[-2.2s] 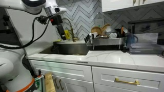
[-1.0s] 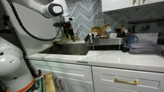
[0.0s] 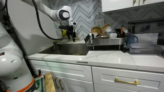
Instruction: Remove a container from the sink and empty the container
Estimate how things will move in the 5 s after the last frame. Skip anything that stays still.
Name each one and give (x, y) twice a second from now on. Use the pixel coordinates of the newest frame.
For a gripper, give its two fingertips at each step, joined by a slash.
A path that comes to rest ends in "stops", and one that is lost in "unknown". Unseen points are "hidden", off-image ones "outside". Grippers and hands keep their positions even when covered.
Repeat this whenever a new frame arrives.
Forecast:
gripper: (74, 41)/(70, 40) (77, 44)/(71, 43) (78, 46)/(73, 46) (78, 49)/(73, 49) (80, 54)/(75, 53) (81, 55)/(76, 55) (82, 56)/(77, 56) (80, 57)/(79, 57) (79, 56)/(79, 56) (78, 54)/(78, 54) (78, 52)/(77, 52)

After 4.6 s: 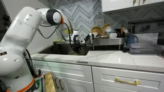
clear plastic container: (74, 54) (74, 54) (75, 55) (76, 55) (76, 55) (76, 55) (74, 52) (72, 49) (71, 45) (70, 42) (68, 40)
green plastic spoon: (76, 55) (75, 54) hidden hidden hidden hidden hidden (73, 51) (73, 47) (71, 44) (70, 42)
gripper: (78, 54)/(78, 54) (78, 52)/(77, 52) (78, 55)/(77, 55) (78, 55)/(77, 55) (78, 54)/(77, 54) (78, 54)/(77, 54) (77, 54)/(77, 54) (76, 47)/(76, 47) (76, 42)/(75, 42) (76, 40)/(76, 40) (73, 36)/(73, 36)

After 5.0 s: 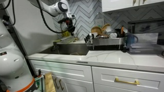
clear plastic container: (68, 40) (67, 40) (72, 43) (74, 44) (79, 47) (90, 48) (101, 44) (109, 38) (112, 34) (112, 32) (112, 30)
green plastic spoon: (70, 42) (70, 42) (74, 44) (76, 46) (81, 49) (93, 50) (105, 47) (113, 40) (116, 37) (115, 34) (99, 48)
gripper: (73, 36)/(73, 36) (73, 36)/(72, 36) (77, 38)/(76, 38) (79, 41)/(79, 41) (81, 42)/(81, 42) (92, 44)/(92, 44) (103, 38)/(103, 38) (108, 29)/(108, 29) (107, 28)/(107, 29) (106, 25)/(106, 25) (105, 22)/(106, 22)

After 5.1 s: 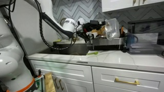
clear plastic container: (112, 29) (113, 32) (113, 36) (113, 39) (112, 43) (107, 49) (106, 52) (112, 55) (114, 56) stops
gripper: (105, 22)/(106, 23) (106, 24)/(106, 25) (106, 25)/(107, 25) (106, 27)/(107, 27) (111, 35)/(111, 36) (110, 44)/(110, 44) (109, 51)/(109, 50) (115, 52)/(115, 52) (106, 51)/(106, 48) (97, 49)/(96, 46) (97, 49)/(96, 46)

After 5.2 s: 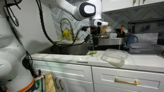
green plastic spoon: (92, 53) (92, 53) (92, 53) (92, 53) (92, 50) (96, 42) (103, 31) (110, 29) (117, 26) (119, 23) (120, 20)
gripper: (96, 50)/(95, 47) (96, 52)/(95, 48) (97, 54)/(95, 50) (95, 55)/(95, 53) (96, 51)/(96, 50) (102, 39)/(102, 39) (108, 29)/(107, 29) (117, 22)/(116, 22) (122, 21)/(122, 21) (122, 15)/(122, 15) (124, 12)/(123, 12)

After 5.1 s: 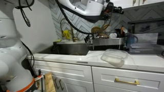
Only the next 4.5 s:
green plastic spoon: (120, 19) (119, 24) (120, 25) (122, 26) (122, 28) (121, 31) stops
gripper: (123, 13)/(122, 13) (121, 18)/(120, 18) (122, 19)/(122, 19) (124, 20)/(123, 20) (124, 22)/(122, 22) (125, 21)/(118, 22) (116, 30)/(109, 29) (107, 27)/(102, 27) (107, 11)/(101, 14) (104, 10)/(98, 13)

